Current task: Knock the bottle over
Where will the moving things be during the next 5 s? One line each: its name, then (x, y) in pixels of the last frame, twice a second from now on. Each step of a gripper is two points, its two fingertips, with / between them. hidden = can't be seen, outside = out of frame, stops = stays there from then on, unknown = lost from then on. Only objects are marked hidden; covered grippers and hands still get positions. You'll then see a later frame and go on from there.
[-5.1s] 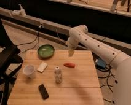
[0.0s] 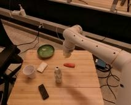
robot's right gripper: (67, 59)/(64, 54) (70, 58)/(67, 53) (67, 60)/(64, 54) (69, 60)/(66, 55) (67, 61)/(64, 56) (69, 62)/(66, 56) (69, 62)/(66, 57) (69, 66)/(66, 60) (69, 69)/(66, 63) (67, 69)/(64, 64) (65, 70)/(62, 65)

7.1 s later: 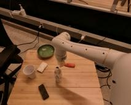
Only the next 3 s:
clear plastic bottle: (58, 75) (58, 75) (58, 75) (58, 75) (56, 76) (53, 78) (50, 80)
robot's right gripper: (62, 68)/(59, 63) (58, 66)/(58, 65) (61, 67)/(60, 66) (62, 67)/(62, 67) (62, 70)/(61, 69) (56, 72)/(56, 72) (51, 72)/(50, 70)

